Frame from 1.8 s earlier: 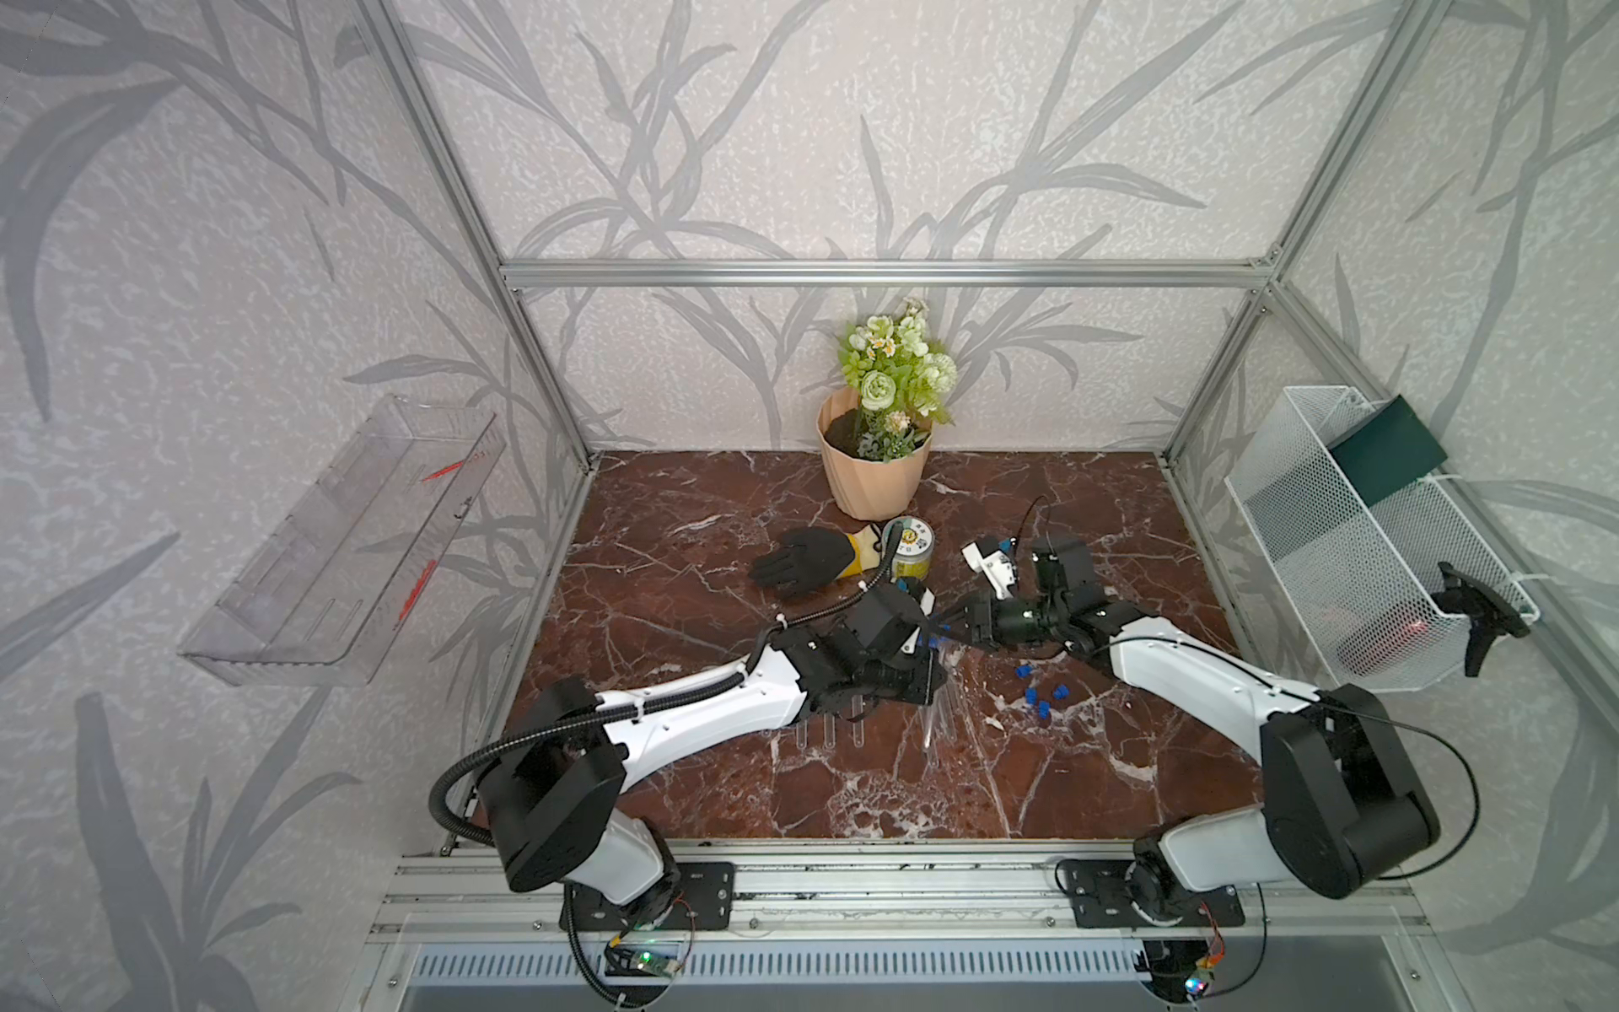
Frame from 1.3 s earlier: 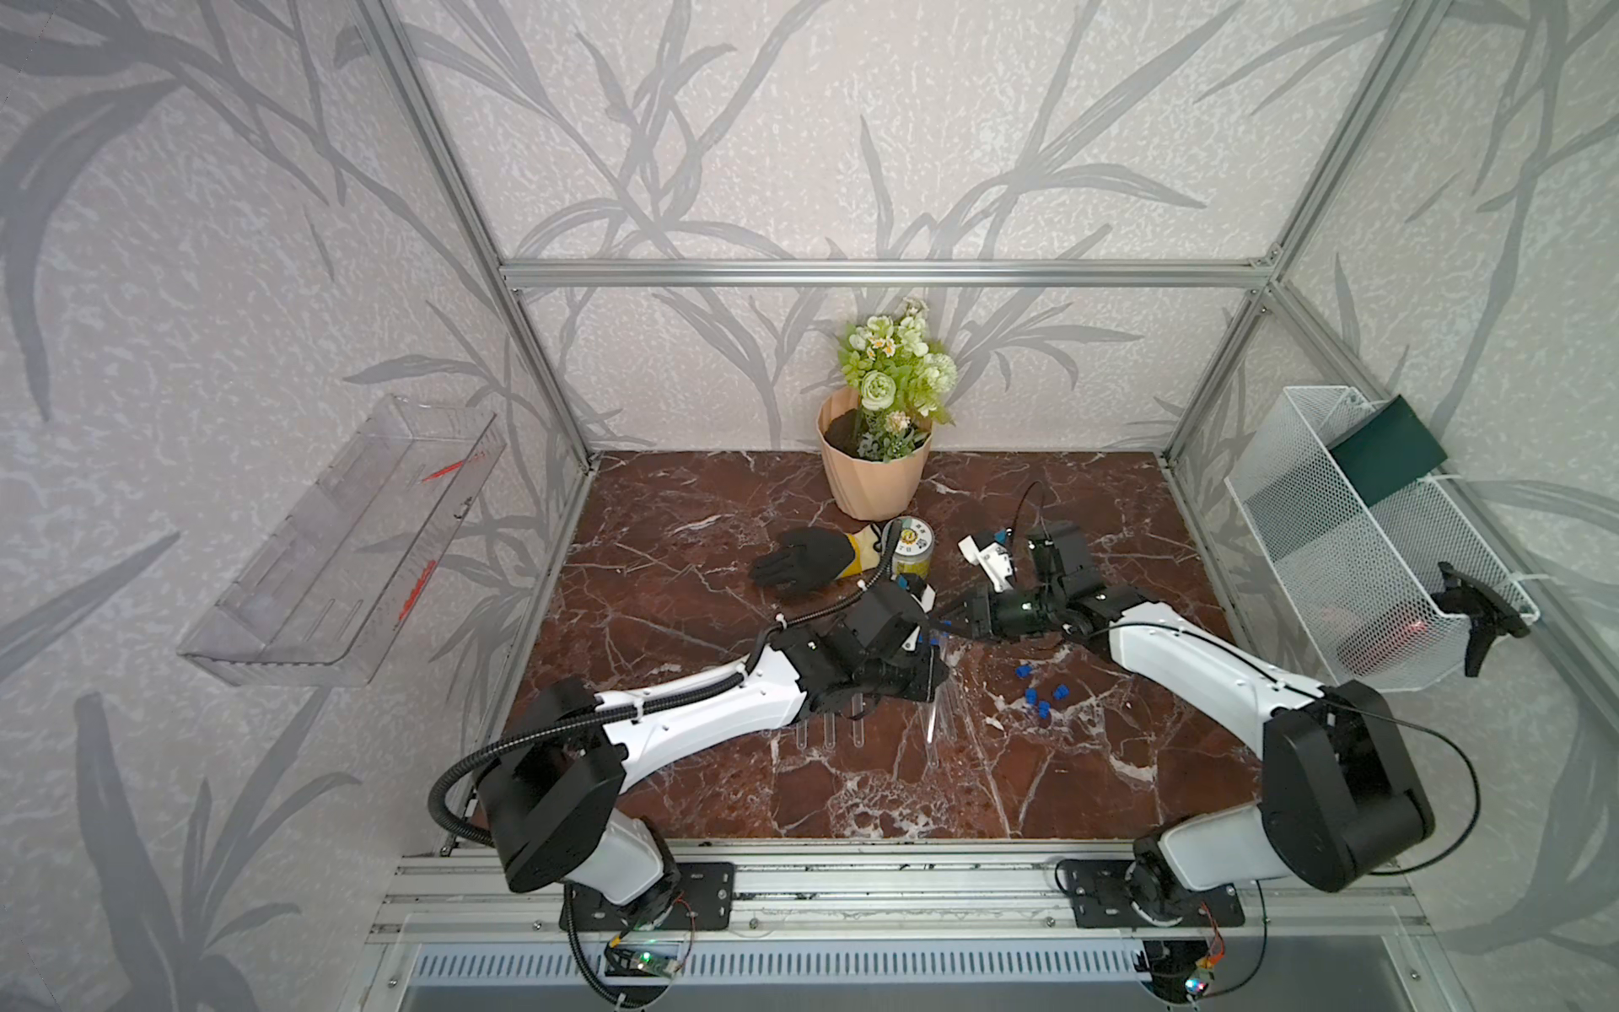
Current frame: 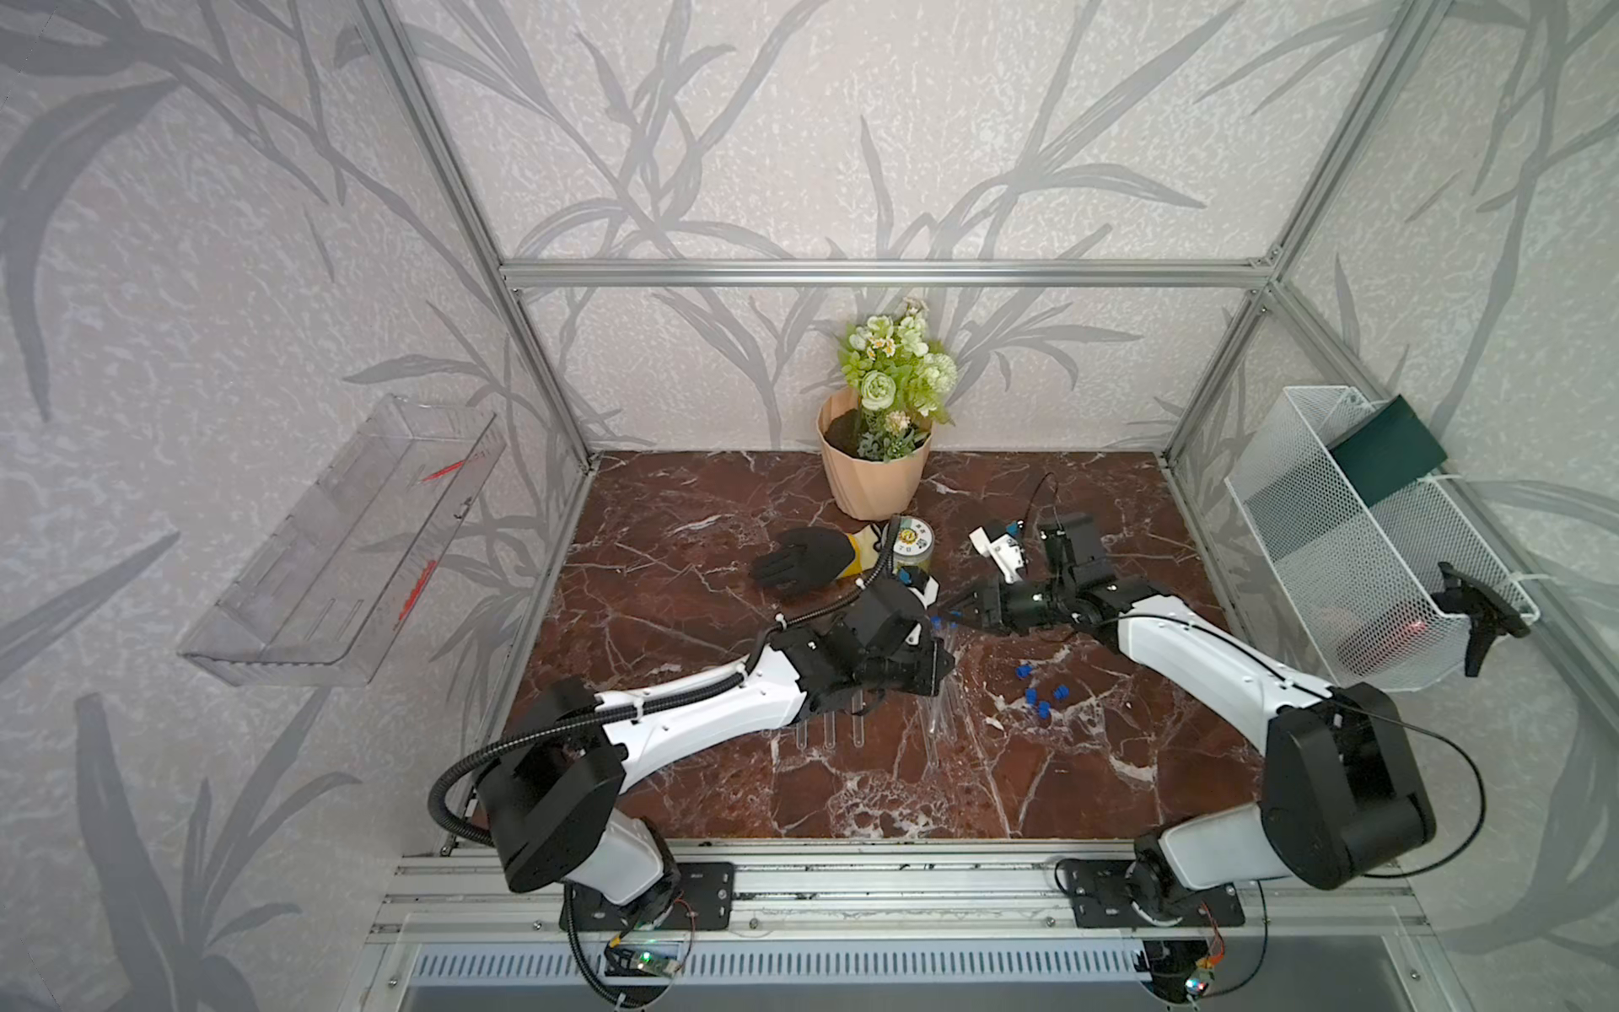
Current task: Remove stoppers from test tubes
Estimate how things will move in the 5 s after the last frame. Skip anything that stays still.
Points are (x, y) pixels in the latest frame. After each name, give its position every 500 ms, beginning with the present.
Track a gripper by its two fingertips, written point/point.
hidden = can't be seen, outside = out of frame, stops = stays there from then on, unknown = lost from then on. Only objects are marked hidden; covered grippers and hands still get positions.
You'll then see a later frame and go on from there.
clear test tube: (936, 673) (939, 670) (928, 682) (917, 694) (906, 706) (890, 716) stops
small blue stopper: (939, 612) (944, 607) (955, 596) (967, 585) (979, 574) (999, 620) (1004, 630) (1012, 645) (1007, 661) (1007, 686) (1007, 689)
robot's left gripper: (945, 666)/(951, 667) (946, 663)/(952, 664) (948, 658)/(954, 659) (927, 695)/(933, 696) (912, 698)/(918, 698) (890, 693)/(897, 694) (880, 694)/(887, 694) (875, 692)/(893, 694) (865, 686)/(891, 690) (864, 696)/(899, 701) (887, 698)/(922, 703)
robot's right gripper: (941, 610)/(944, 612) (944, 605)/(947, 607) (946, 600)/(950, 602) (964, 559)/(968, 561) (974, 571)/(978, 572) (997, 617)/(1002, 618) (1002, 628)/(1008, 629) (1009, 643)/(1015, 644) (1001, 661)/(1007, 661) (999, 686)/(1005, 685) (1000, 690)/(1008, 688)

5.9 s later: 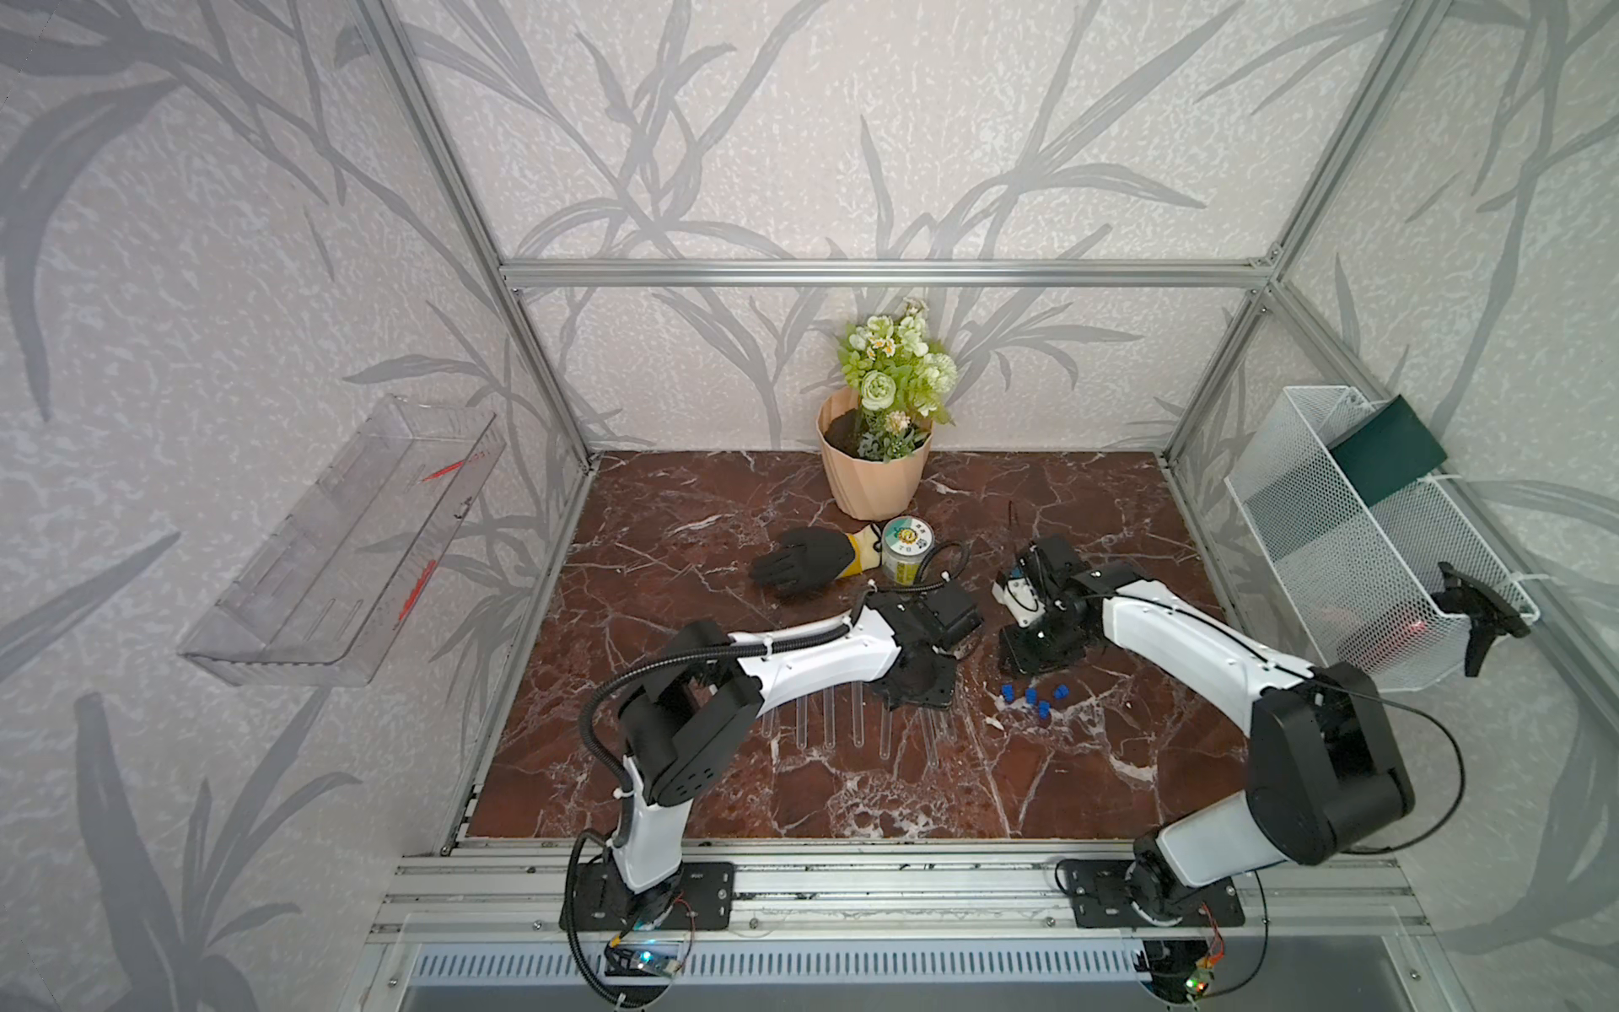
robot's right gripper: (997, 669)/(1017, 664) (992, 675)/(1021, 670) (985, 673)/(1028, 668) (994, 670)/(1037, 667) (994, 668)/(1037, 667) (995, 667)/(1038, 666) (999, 669)/(1042, 670) (983, 662)/(1018, 666) (950, 654)/(971, 658) (935, 656)/(948, 660) (928, 644)/(937, 647)

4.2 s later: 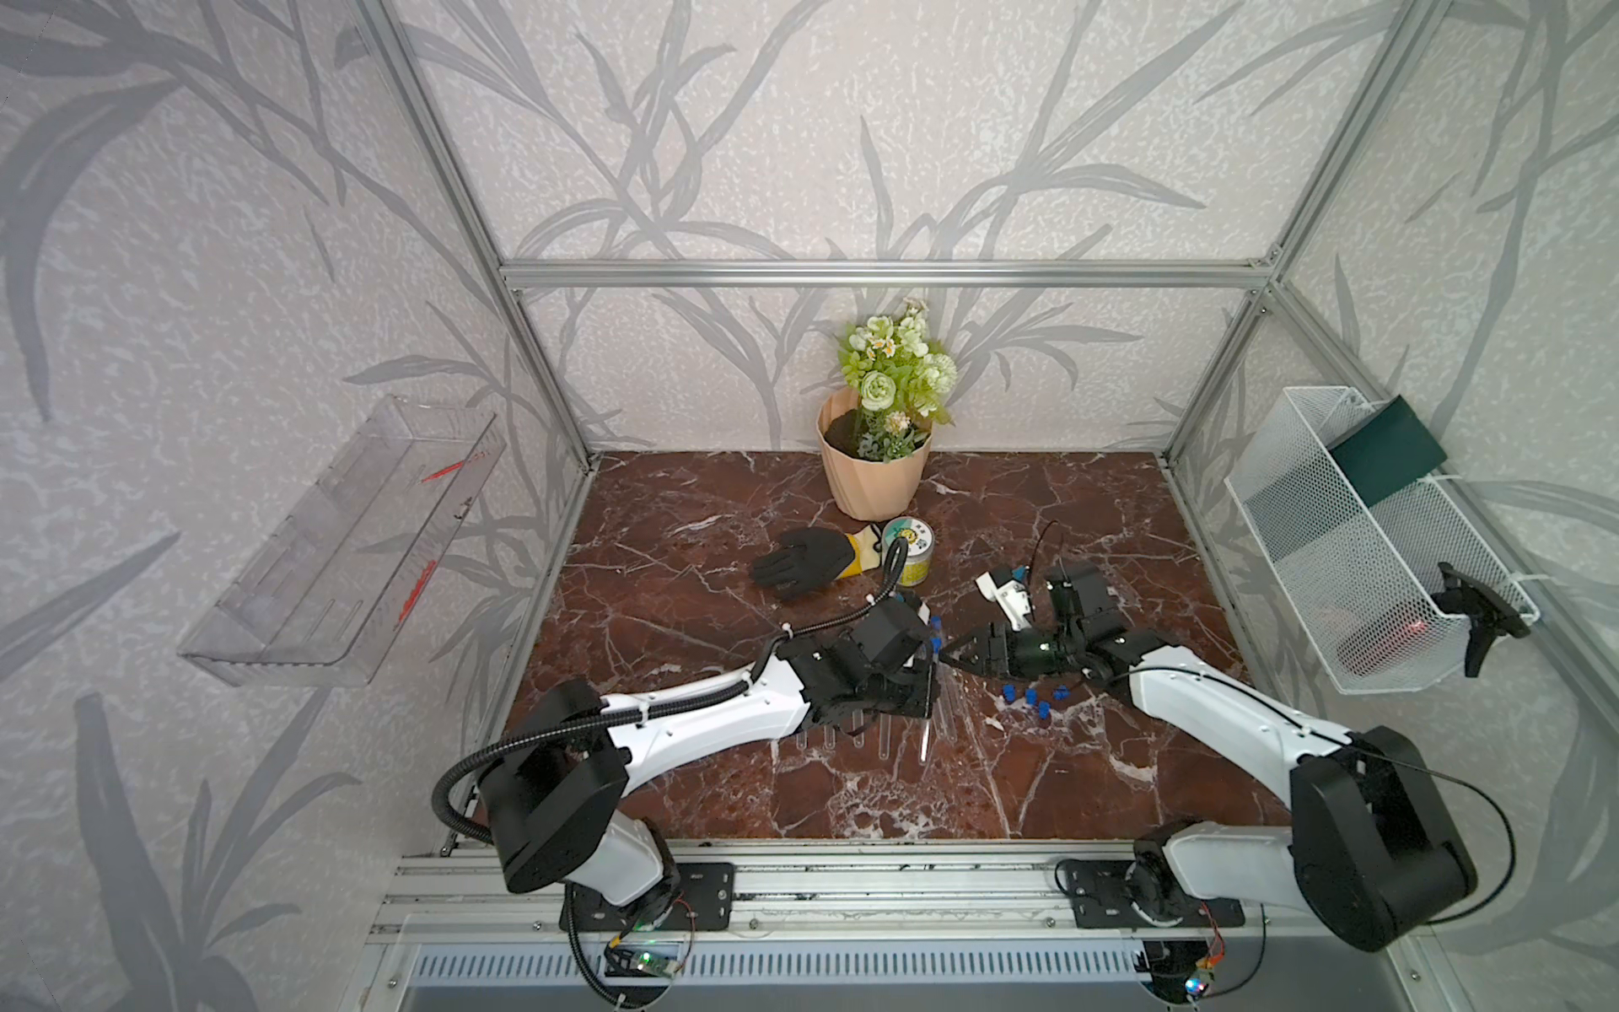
clear test tube: (926, 706) (928, 706) (931, 706) (928, 706) (928, 704) (930, 697) (932, 690) stops
small blue stopper: (934, 645) (934, 645) (936, 645) (936, 643) (934, 641) (932, 633) (932, 627) (935, 620) (939, 614) (944, 607) (955, 597)
robot's left gripper: (931, 690)/(937, 691) (935, 693)/(941, 694) (937, 692)/(943, 693) (937, 692)/(943, 693) (936, 693)/(942, 693) (937, 686)/(943, 687) (941, 679)/(947, 680) (943, 674)/(949, 675) (945, 672)/(951, 672) stops
robot's right gripper: (940, 657)/(957, 661) (931, 650)/(942, 653) (928, 642)/(935, 645) (927, 641)/(931, 642) (927, 640)/(930, 642) (927, 632)/(930, 633) (931, 624)/(935, 625) (933, 618)/(938, 619) (937, 615)/(941, 615) (941, 608)/(946, 609) (946, 603)/(950, 603)

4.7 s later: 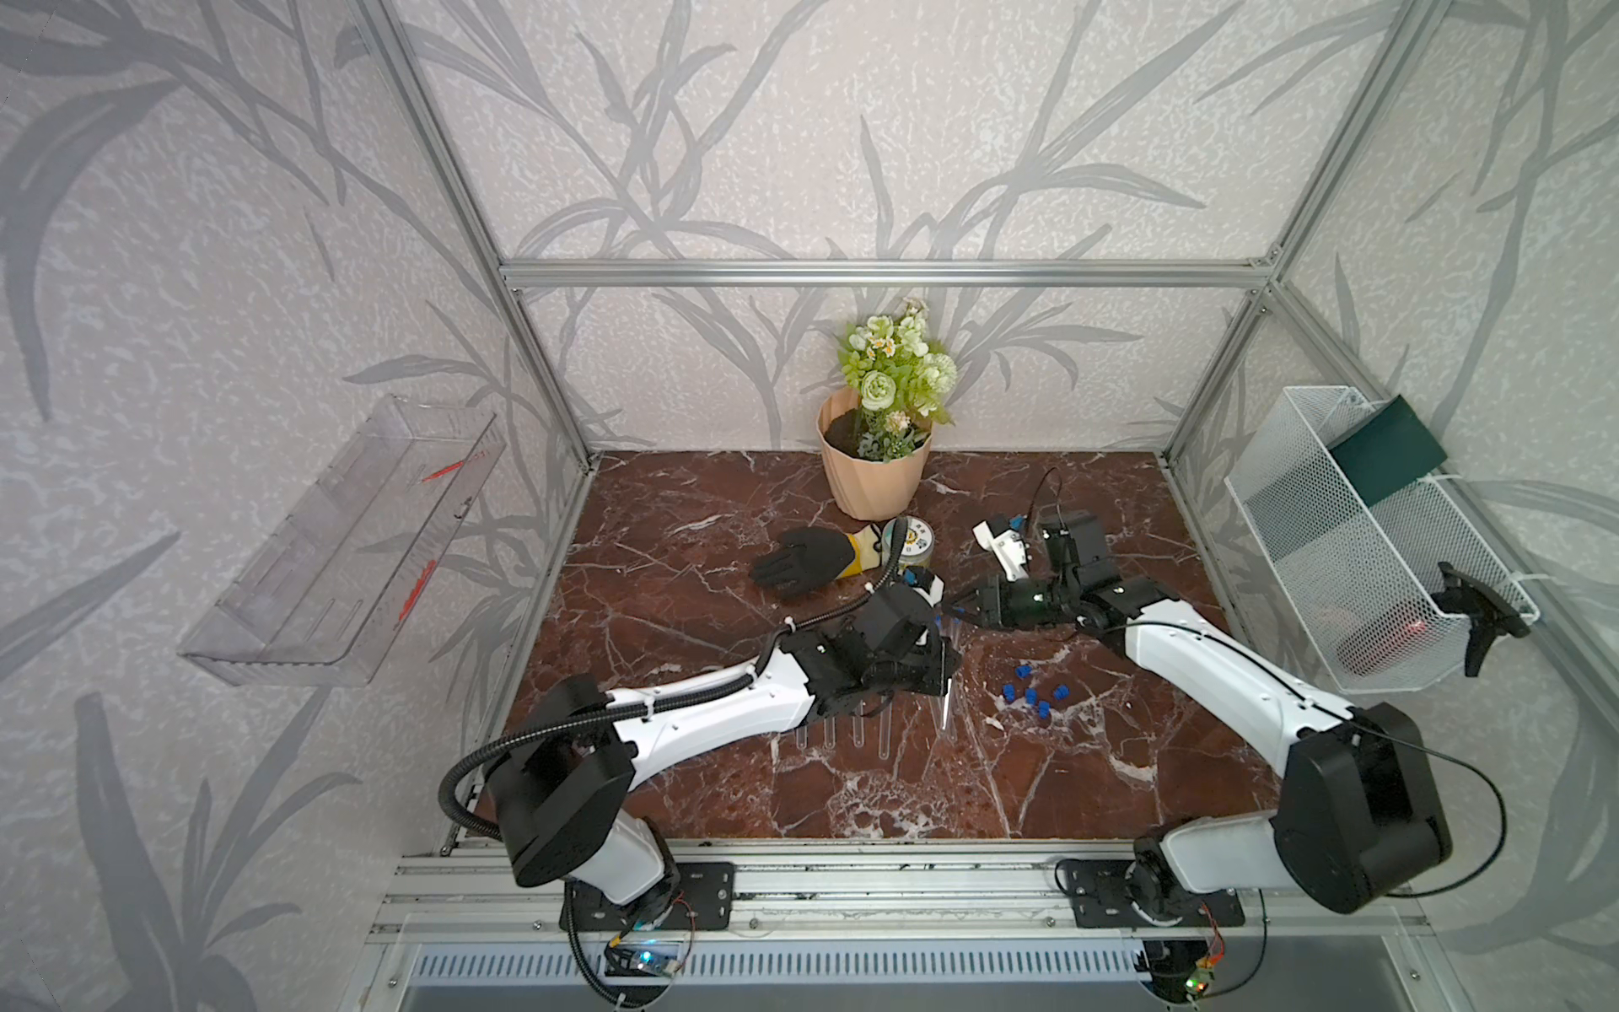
clear test tube: (946, 670) (935, 690) (922, 710) (908, 728) stops
small blue stopper: (946, 605) (961, 593) (974, 584) (987, 588) (1005, 604) (1017, 612) (1025, 623) (1031, 636) (1036, 650) (1039, 658) (1042, 664)
robot's left gripper: (950, 665)/(956, 665) (952, 663)/(958, 664) (916, 707)/(923, 708) (909, 710)/(915, 710) (909, 709)/(915, 709) (901, 713)/(908, 714) (898, 713)/(908, 714) (890, 712)/(910, 714) (894, 704)/(917, 708) (897, 701)/(929, 707) (897, 698)/(936, 706)
robot's right gripper: (944, 604)/(949, 605) (947, 602)/(952, 603) (968, 571)/(972, 572) (983, 583)/(989, 584) (1006, 602)/(1012, 603) (1013, 608)/(1019, 609) (1022, 616)/(1028, 618) (1025, 623)/(1031, 624) (1031, 642)/(1037, 644) (1036, 662)/(1042, 663) (1036, 668)/(1044, 670)

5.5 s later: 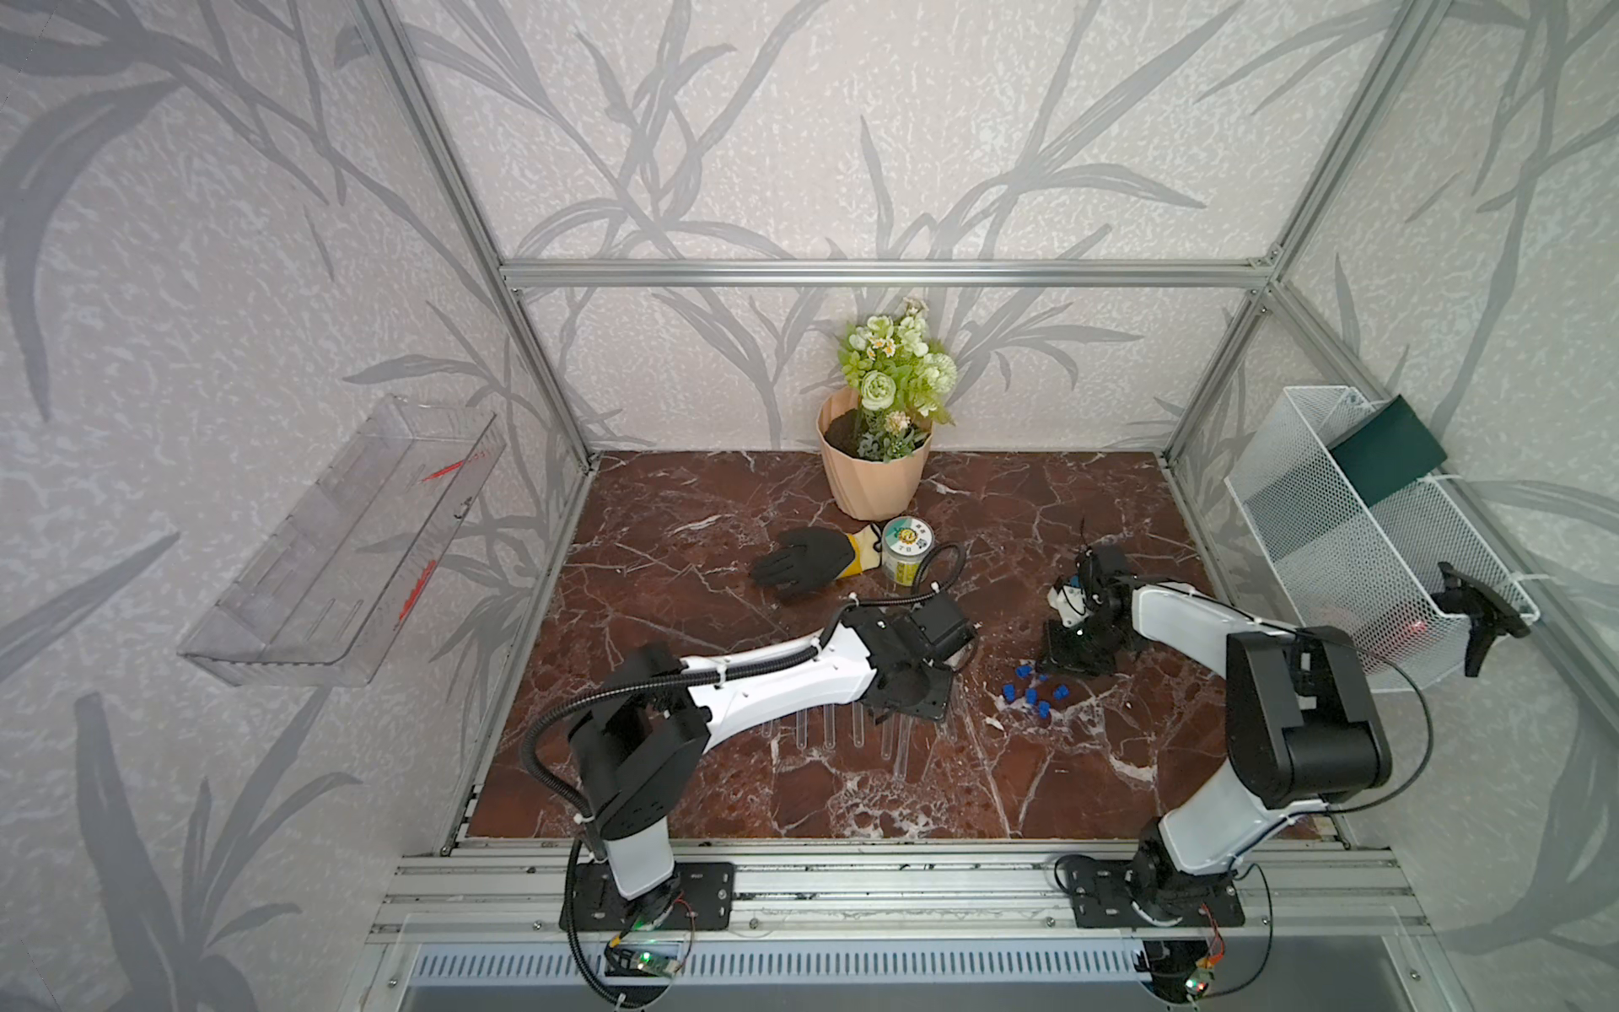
robot's left gripper: (903, 695)/(941, 702) (924, 686)/(959, 693) (924, 689)/(948, 691) (926, 689)/(947, 690) (922, 692)/(942, 693) (919, 694)/(938, 694) (920, 691)/(937, 692) (918, 688)/(932, 689) (914, 683)/(929, 685) stops

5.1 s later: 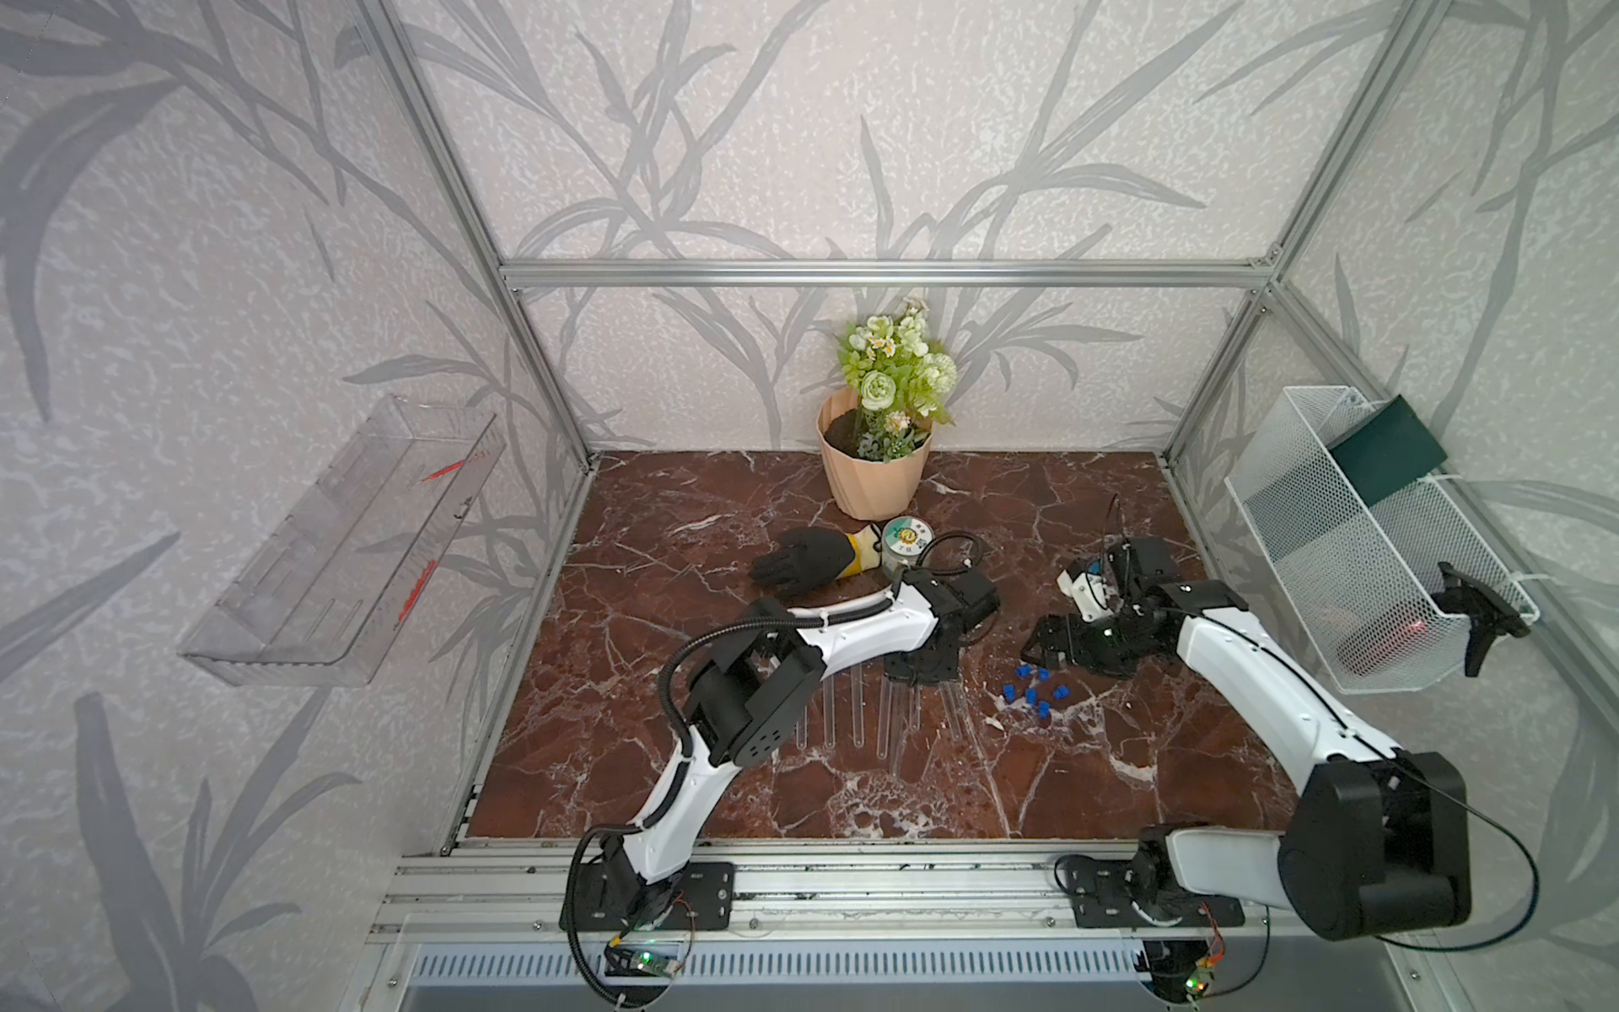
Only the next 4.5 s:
robot's right gripper: (1021, 654)/(1067, 662) (1009, 641)/(1053, 654) (982, 645)/(1017, 659) (947, 642)/(974, 652) (936, 643)/(951, 649) (933, 638)/(945, 643) (934, 635)/(940, 637) stops

